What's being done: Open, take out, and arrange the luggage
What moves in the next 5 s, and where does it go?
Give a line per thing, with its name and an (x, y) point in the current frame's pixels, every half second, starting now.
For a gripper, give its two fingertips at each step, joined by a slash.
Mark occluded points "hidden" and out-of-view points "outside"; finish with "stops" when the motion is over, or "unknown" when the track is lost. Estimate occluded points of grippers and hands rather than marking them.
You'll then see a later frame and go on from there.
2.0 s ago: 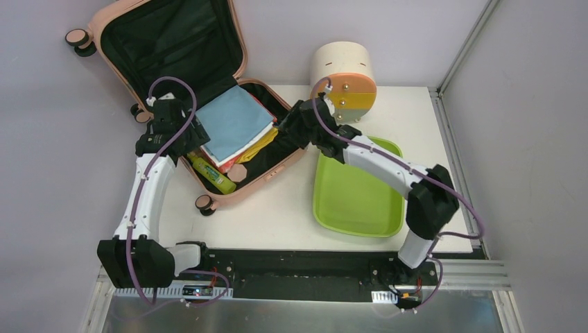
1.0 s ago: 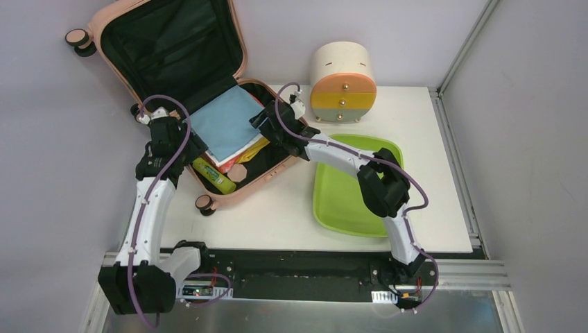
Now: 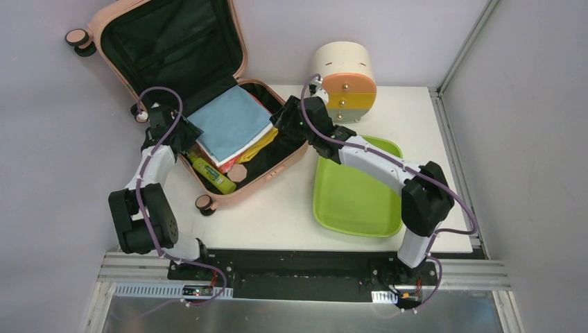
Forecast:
robot's right gripper: (272, 118)/(286, 125) (275, 119)/(289, 126) (277, 121)/(291, 127) (278, 121)/(292, 128) (279, 119)/(293, 126) (280, 118)/(294, 125) (280, 118)/(295, 125) (275, 113)/(291, 119) (266, 109)/(282, 114) (260, 104)/(275, 109) (256, 111)/(269, 117)

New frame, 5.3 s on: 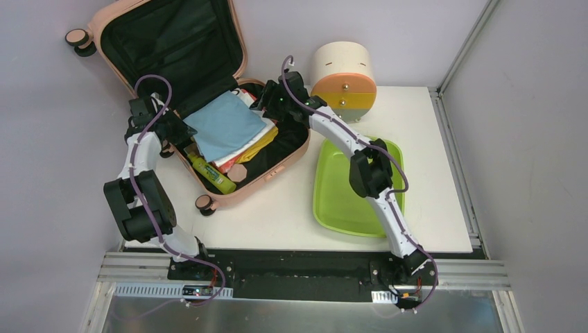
light blue folded cloth: (225, 125) (224, 126) (223, 126) (222, 127) (225, 133) (227, 139) stops
robot's left gripper: (195, 130)/(195, 130) (194, 132)/(194, 132) (194, 132)/(194, 132) (194, 132)/(194, 132) (195, 138)/(196, 137) (198, 145)/(198, 145) stops
robot's right gripper: (251, 108)/(263, 115) (246, 111)/(256, 118) (246, 115)/(249, 117) (244, 115)/(244, 115) (253, 120)/(253, 120) (249, 119)/(257, 122) (250, 123)/(262, 127) (248, 119)/(261, 122) (248, 119)/(260, 122) (250, 122)/(257, 124) (250, 124)/(250, 124)

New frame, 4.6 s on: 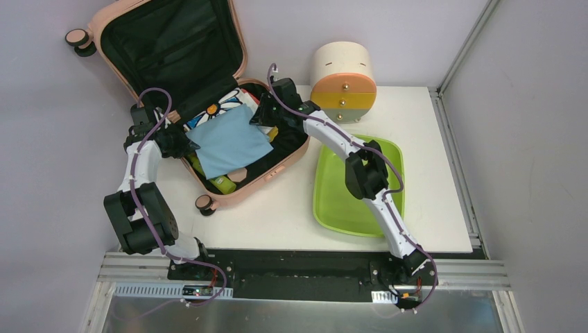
light blue folded cloth: (229, 141) (230, 141) (232, 138) (238, 141) (281, 147) (335, 166) (356, 183) stops
robot's left gripper: (198, 146)/(198, 145) (200, 143)/(200, 143) (203, 139)/(204, 139) (209, 136)/(210, 136) (252, 140)/(253, 140) (312, 148)/(313, 148) (333, 165)/(334, 164) (332, 169)/(334, 169) (328, 150)/(338, 151) (272, 143)/(285, 143) (207, 144)/(219, 137)
robot's right gripper: (251, 123)/(252, 123) (251, 124)/(251, 124) (253, 117)/(253, 117) (263, 122)/(263, 122) (301, 127)/(301, 127) (370, 157)/(370, 157) (386, 179)/(386, 179) (388, 180)/(389, 180) (388, 170)/(394, 173) (385, 174)/(387, 175) (379, 146)/(387, 150)

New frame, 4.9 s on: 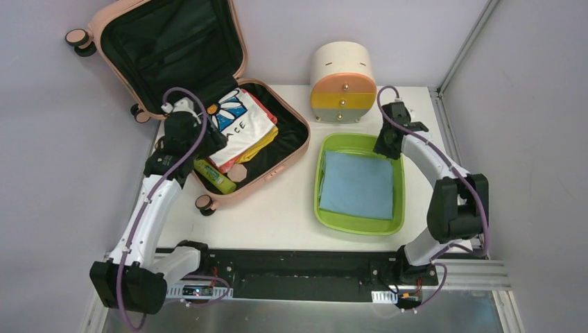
robot's left gripper: (212, 144)/(225, 137) (199, 145)/(211, 132) (202, 148)/(212, 135) (204, 149)/(214, 136) (206, 144)/(213, 135) (206, 139)/(212, 132) (210, 137)/(210, 136) (208, 142)/(208, 141) (206, 149)/(206, 148) stops
robot's right gripper: (380, 152)/(388, 155) (355, 131)/(366, 136) (349, 123)/(360, 128) (350, 123)/(361, 128) (349, 125)/(360, 130) (346, 125)/(357, 131) (298, 108)/(311, 114) (266, 105)/(282, 110) (257, 111)/(270, 115) (252, 115)/(262, 117) (248, 116)/(260, 118)

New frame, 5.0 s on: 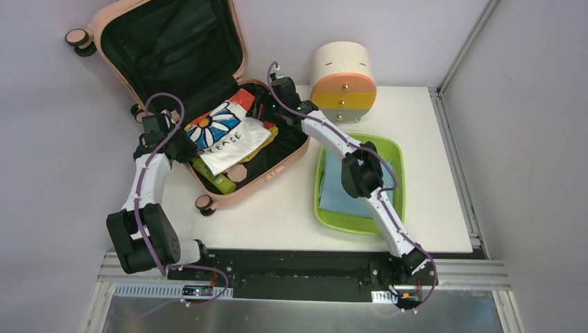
white PEACE daisy shirt: (227, 137) (227, 137) (226, 138) (227, 141) (234, 143) (261, 147) (304, 155) (350, 167) (359, 169) (358, 182) (358, 185)
robot's left gripper: (201, 150)/(202, 149) (201, 150)/(202, 149) (201, 150)/(202, 150) (202, 150)/(202, 150) (208, 152)/(209, 151) (232, 149)/(232, 149) (276, 147)/(277, 147) (329, 154)/(330, 154) (336, 153)/(337, 153) (332, 172)/(332, 172) (328, 173)/(335, 174)
robot's right gripper: (247, 116)/(260, 119) (247, 117)/(259, 120) (250, 122)/(254, 123) (255, 126)/(255, 126) (261, 124)/(261, 124) (283, 129)/(283, 129) (330, 141)/(330, 141) (379, 158)/(379, 158) (391, 171)/(391, 171) (393, 180)/(395, 181) (392, 179)/(398, 182)

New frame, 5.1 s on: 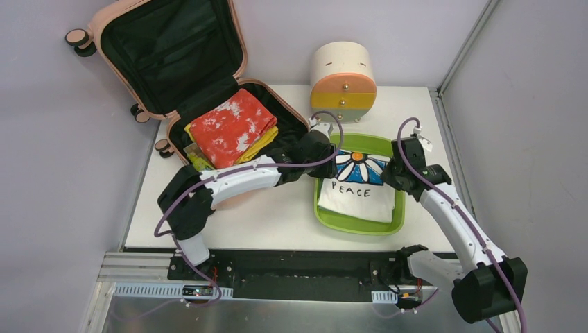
robot's left gripper: (328, 169)/(337, 170) (284, 136)/(297, 135) (243, 143)/(255, 139) (204, 155)/(223, 144) (200, 159)/(217, 145) (206, 156)/(220, 143) (212, 150)/(216, 145) (216, 144)/(217, 142) (220, 137)/(220, 136) stops
robot's right gripper: (383, 176)/(388, 179) (333, 169)/(335, 170) (327, 188)/(329, 189) (326, 165)/(336, 171) (319, 153)/(334, 161) (319, 154)/(334, 161) (305, 137)/(321, 145) (267, 117)/(284, 130) (258, 117)/(272, 131) (255, 119)/(266, 135) (254, 120)/(260, 131)

